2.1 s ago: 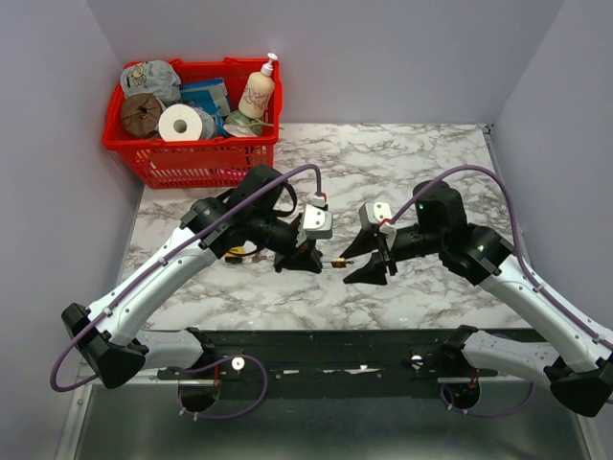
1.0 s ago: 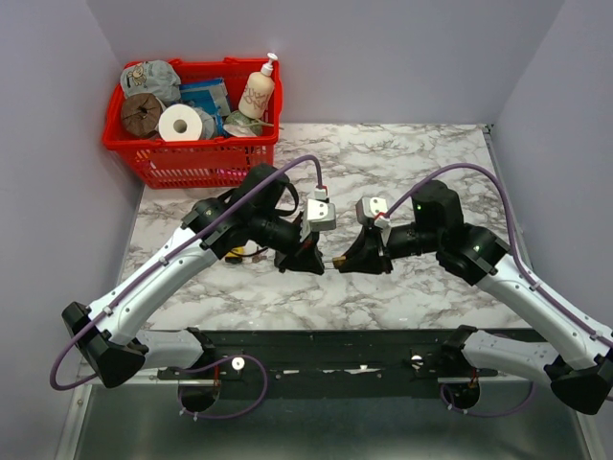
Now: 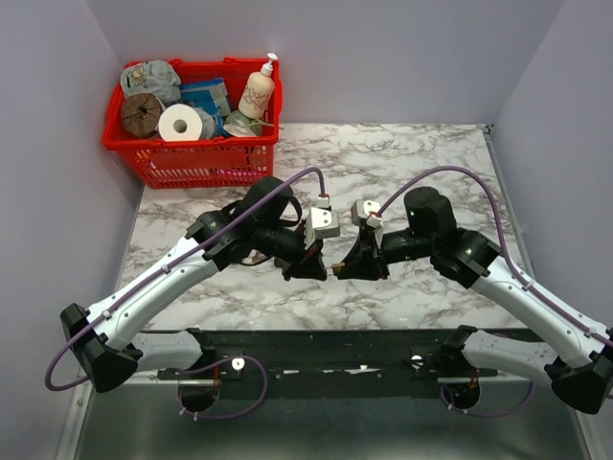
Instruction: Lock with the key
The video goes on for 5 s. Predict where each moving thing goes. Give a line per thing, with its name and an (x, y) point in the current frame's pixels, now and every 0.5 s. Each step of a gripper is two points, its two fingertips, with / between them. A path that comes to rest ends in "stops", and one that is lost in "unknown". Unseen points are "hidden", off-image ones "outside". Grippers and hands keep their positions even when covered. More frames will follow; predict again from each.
brass long-shackle padlock: (332, 269) (345, 236) (371, 173) (366, 172) (361, 175) (359, 175) (357, 181) (358, 221) (339, 255) stops
robot's left gripper: (329, 277)/(329, 277) (309, 215)/(317, 248) (309, 171)/(326, 176) (349, 183)/(360, 172) (363, 179)/(372, 170) (364, 181)/(371, 172) (366, 186)/(371, 180) (354, 187)/(357, 184) (327, 197)/(335, 192) (274, 182)/(291, 177) (265, 187)/(282, 181)
robot's right gripper: (336, 274)/(336, 270) (345, 248)/(346, 244) (375, 180)/(379, 176) (361, 181)/(365, 178) (357, 185)/(361, 182) (359, 182)/(363, 179) (358, 184)/(362, 181) (353, 202)/(369, 189) (358, 230)/(376, 214) (344, 248)/(364, 237) (331, 260)/(351, 254)

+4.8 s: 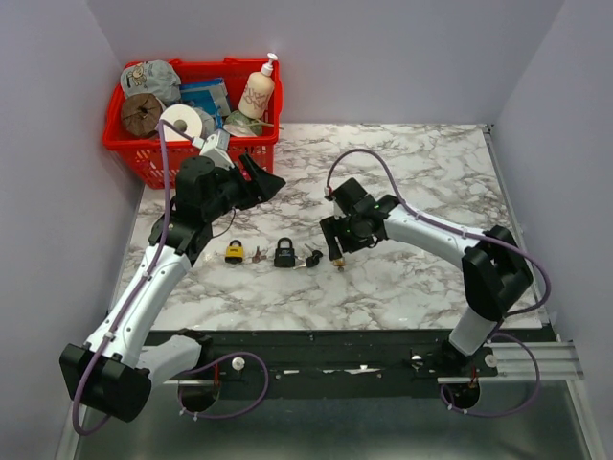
brass long-shackle padlock: (339, 255) (339, 255) (341, 253) hidden (335, 209) (327, 219) (327, 216) (326, 213) stops
small silver key: (341, 268) (341, 268) (345, 265) (351, 256) hidden hidden hidden (332, 225) stops
robot's left gripper: (266, 186)/(283, 180) (263, 189)/(281, 182) (261, 194)/(279, 187) (254, 200)/(277, 194) (301, 206)/(314, 201) (326, 205)/(330, 203) (328, 202)/(328, 202) (326, 189)/(326, 189) stops
robot's right gripper: (332, 257)/(352, 249) (334, 264)/(352, 259) (338, 262)/(347, 260) (349, 243)/(350, 243) (340, 219)/(341, 219) (331, 225)/(332, 224) (319, 238)/(340, 220) (338, 241)/(343, 232) (341, 236)/(341, 230) (336, 228)/(335, 225) (331, 229)/(331, 228)

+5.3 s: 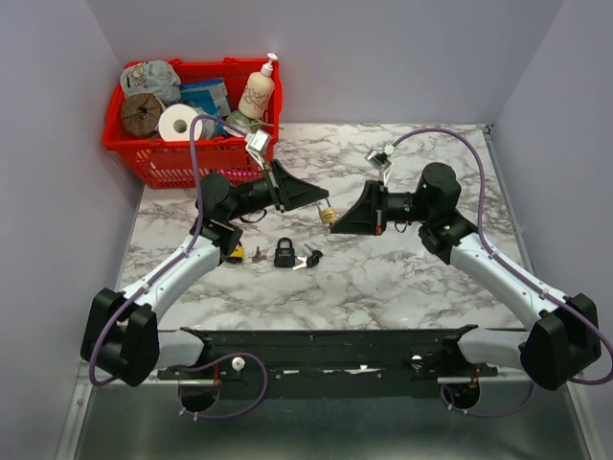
brass long-shackle padlock: (326, 211) (313, 211) (303, 213) (303, 217) (301, 220) (299, 223) (303, 225) (309, 228) (315, 232) (325, 240) hidden
small silver key: (331, 226) hidden hidden hidden hidden (356, 259) stops
robot's left gripper: (327, 189)/(327, 189) (312, 162)/(312, 162) (304, 197)/(304, 197) (304, 200)/(304, 200) (304, 201)/(304, 201) (300, 206)/(300, 206) (304, 220)/(304, 220) (311, 216)/(311, 216) (314, 216)/(314, 216) (305, 223)/(321, 211) (272, 210)/(292, 199)
robot's right gripper: (331, 229)/(331, 229) (337, 250)/(337, 250) (354, 264)/(354, 264) (361, 262)/(361, 262) (358, 262)/(363, 263) (352, 229)/(372, 228) (314, 236)/(337, 226) (309, 241)/(326, 235) (308, 240)/(320, 236) (316, 240)/(318, 239) (337, 257)/(342, 256)

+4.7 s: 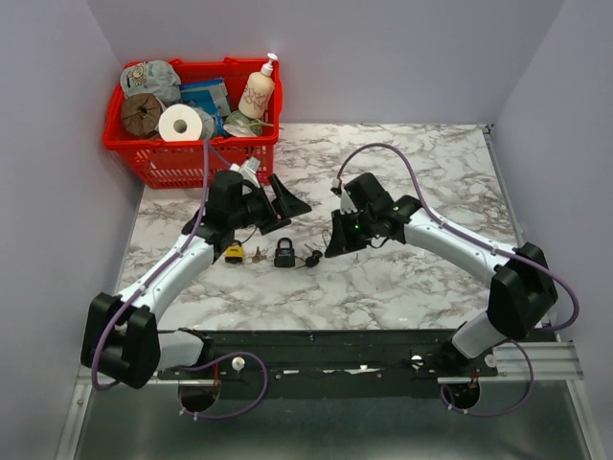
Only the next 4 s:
brass long-shackle padlock: (329, 243) hidden hidden hidden hidden (336, 254) stops
robot's left gripper: (292, 219)/(310, 207) (267, 208)/(287, 198) (266, 207)/(285, 196) (264, 211)/(284, 199) (263, 211)/(282, 199) (262, 212)/(281, 200) (261, 212)/(280, 200) (249, 189)/(275, 189) (231, 191)/(261, 199)
robot's right gripper: (331, 253)/(335, 253) (337, 258)/(343, 257) (337, 259)/(343, 259) (335, 259)/(342, 259) (334, 260)/(341, 259) (335, 259)/(342, 258) (329, 259)/(346, 259) (323, 225)/(353, 220) (404, 204)/(432, 204)

